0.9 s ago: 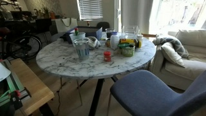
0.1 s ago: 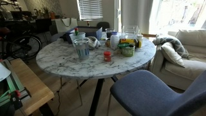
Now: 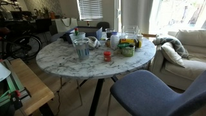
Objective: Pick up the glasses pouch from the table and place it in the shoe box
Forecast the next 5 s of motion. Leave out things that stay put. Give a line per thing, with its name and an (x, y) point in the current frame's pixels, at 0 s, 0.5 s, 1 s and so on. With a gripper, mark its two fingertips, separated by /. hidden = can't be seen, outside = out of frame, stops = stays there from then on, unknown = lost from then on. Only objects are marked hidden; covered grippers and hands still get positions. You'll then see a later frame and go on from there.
gripper: outside outside (43, 7)/(42, 8) (46, 21)/(49, 20) (47, 21)/(49, 21) (52, 29)/(55, 28) (58, 35)/(61, 33) (61, 38)/(64, 35) (64, 39)/(65, 37) (65, 38)/(65, 38) (64, 36)/(64, 36)

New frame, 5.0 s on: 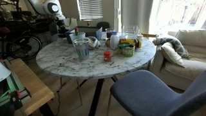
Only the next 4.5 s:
black glasses pouch: (64, 34) (65, 26) (70, 20) (79, 19) (81, 25) (82, 31) hidden hidden hidden hidden
gripper: (64, 36)/(64, 36) (62, 29)/(62, 29) (67, 21)/(67, 21) (77, 21)/(77, 21) (80, 27)/(80, 27) (80, 33)/(80, 33) (78, 34)/(79, 34) (76, 30)/(79, 29) (72, 20)/(75, 20) (63, 11)/(63, 12)

